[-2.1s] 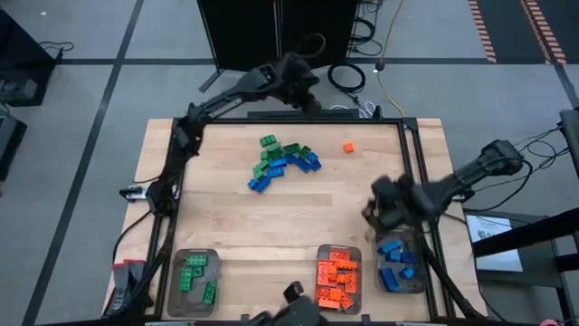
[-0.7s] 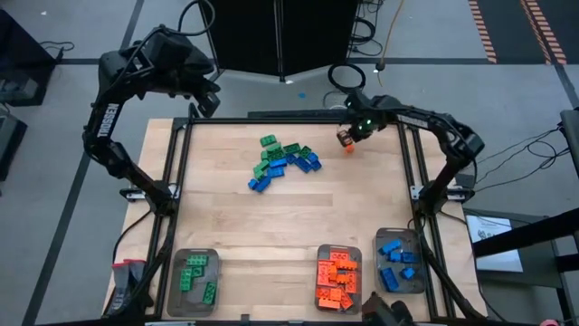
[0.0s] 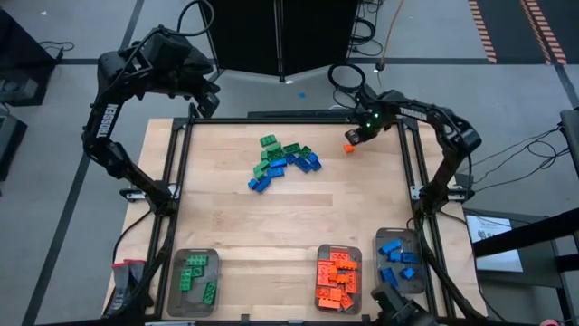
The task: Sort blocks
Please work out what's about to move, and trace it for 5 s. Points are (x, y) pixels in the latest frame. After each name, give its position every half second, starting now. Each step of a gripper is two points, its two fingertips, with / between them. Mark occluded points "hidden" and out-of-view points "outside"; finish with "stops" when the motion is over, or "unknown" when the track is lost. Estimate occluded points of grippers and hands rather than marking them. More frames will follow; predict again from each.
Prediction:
small orange block: (348, 148) (348, 148) (348, 148) (348, 148) (348, 148) hidden hidden (341, 168) (341, 168) (341, 170) (328, 179)
gray tray of blue blocks: (400, 260) (400, 260) (400, 260) (400, 260) (399, 262) (394, 272) (393, 276) stops
robot's left gripper: (219, 90)/(219, 90) (221, 92)/(221, 92) (224, 96)/(224, 96) (227, 101)/(227, 101) (227, 101)/(227, 101) (230, 106)/(230, 106) stops
robot's right gripper: (358, 142)/(358, 142) (361, 100)/(361, 100) (352, 119)/(352, 119) (352, 132)/(352, 132) (350, 140)/(350, 140) (350, 147)/(350, 147) (332, 172)/(332, 172) (348, 148)/(348, 148) (346, 154)/(346, 154) (345, 161)/(345, 161) (319, 180)/(319, 180)

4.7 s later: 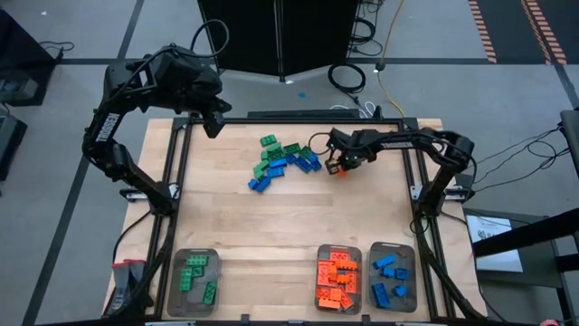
small orange block: (341, 171) (320, 184) (307, 192) (307, 192) hidden hidden hidden hidden (335, 205) (333, 231) (331, 258)
robot's left gripper: (231, 108)/(231, 108) (232, 109)/(232, 109) (264, 140)/(264, 140) (301, 174)/(303, 182) (304, 172)/(311, 188) (306, 181)/(313, 197) (306, 191)/(309, 197) (312, 182)/(315, 188) (330, 186)/(332, 193) (338, 224)/(338, 233) (343, 271)/(341, 279)
robot's right gripper: (344, 167)/(344, 167) (296, 190)/(296, 190) (342, 136)/(342, 136) (392, 136)/(392, 135) (393, 143)/(397, 137) (404, 146)/(408, 139) stops

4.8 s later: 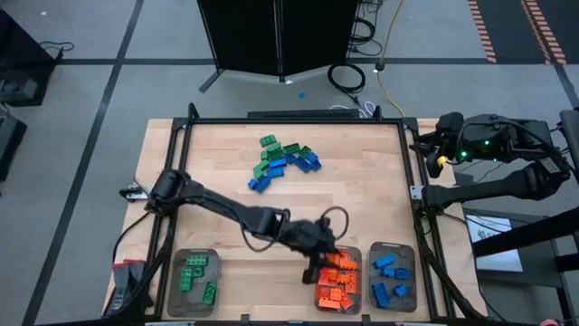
long blue block: (275, 172) (275, 172) (275, 172) (275, 172) (275, 172) (275, 172) (279, 177) (295, 196) stops
green block: (275, 154) (275, 154) (275, 154) hidden hidden hidden hidden (284, 120) hidden hidden hidden
robot's left gripper: (342, 258)/(340, 267) (343, 266)/(342, 278) (350, 238)/(354, 260) (296, 154)/(305, 171) (280, 148)/(289, 161) (275, 152)/(282, 165) (276, 158)/(278, 164) (286, 156)/(286, 156) (287, 164)/(287, 164) (277, 160)/(280, 173) (275, 161)/(280, 173)
robot's right gripper: (407, 146)/(411, 140) (404, 148)/(408, 142) (390, 168)/(394, 162) (375, 169)/(378, 163) (376, 170)/(378, 163) (376, 169)/(378, 162) (373, 162)/(376, 155) (371, 160)/(375, 153) stops

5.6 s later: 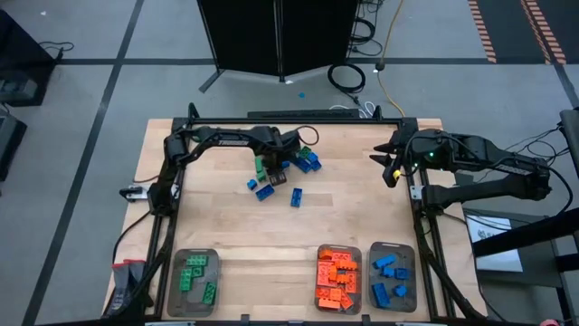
long blue block: (281, 164) hidden (324, 136) (327, 140) (331, 144) (334, 147) (340, 153) (366, 179) (376, 227) (383, 267) (383, 270)
robot's left gripper: (273, 168)/(274, 171) (281, 161)/(282, 165) (320, 140)/(321, 145) (329, 146)/(330, 151) (328, 149)/(329, 155) (331, 150)/(331, 156) (331, 151)/(331, 157) (301, 142)/(305, 161) (292, 164)/(298, 179) (296, 165)/(306, 177) (293, 180)/(306, 189)
robot's right gripper: (369, 156)/(373, 149) (370, 156)/(373, 149) (358, 146)/(360, 136) (335, 149)/(342, 125) (334, 148)/(339, 126) (330, 149)/(334, 131) (330, 149)/(331, 144) (371, 187)/(372, 183) (379, 250)/(379, 246) (389, 274)/(390, 268) (392, 279)/(394, 260)

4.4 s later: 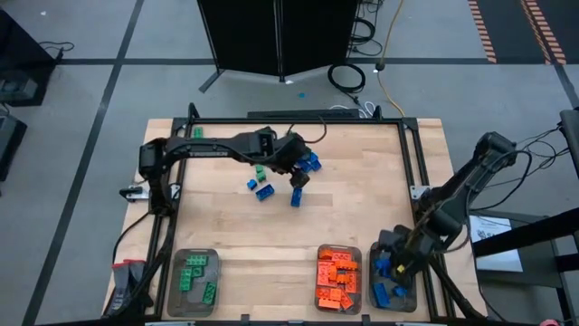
long blue block: (296, 197) hidden hidden hidden hidden (327, 179) (335, 175) (343, 170) (350, 166) stops
robot's left gripper: (294, 164)/(304, 176) (295, 177)/(307, 187) (293, 196)/(307, 203) (291, 192)/(305, 199) (297, 198)/(302, 202) (323, 178)/(328, 183) (347, 173)/(348, 181) (353, 169)/(353, 177) (354, 169)/(354, 176) (353, 162)/(354, 169) (352, 161)/(353, 170)
robot's right gripper: (387, 272)/(387, 267) (391, 280)/(394, 261) (403, 278)/(402, 259) (402, 288)/(402, 269) (385, 269)/(388, 251) (360, 214)/(370, 198) (378, 171)/(389, 151) (365, 182)/(378, 160) (355, 174)/(370, 155) (355, 167)/(375, 146) (381, 172)/(387, 146)

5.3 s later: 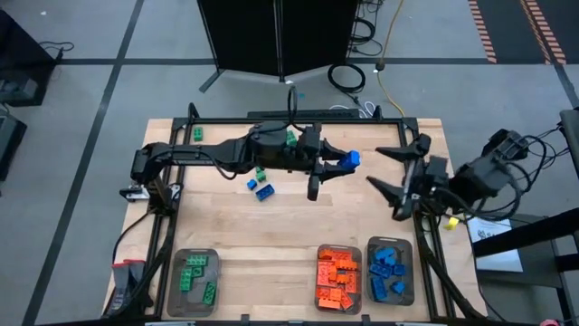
long blue block: (348, 161) (348, 163) (349, 166) (348, 168) (346, 171) (353, 174) (380, 233) (382, 257) stops
robot's left gripper: (354, 159)/(354, 168) (354, 161)/(354, 170) (354, 164)/(354, 173) (354, 165)/(354, 175) (354, 167)/(354, 180) (346, 170)/(346, 191) (327, 176)/(328, 197) (322, 173)/(325, 194) (305, 166)/(315, 181) (267, 185)/(275, 200) (264, 188)/(271, 203)
robot's right gripper: (368, 175)/(376, 148) (351, 169)/(361, 142) (346, 170)/(353, 144) (347, 165)/(350, 154) (345, 167)/(347, 157) (348, 168)/(350, 159) (379, 234)/(380, 227) (380, 271)/(382, 259) (380, 276)/(384, 256) stops

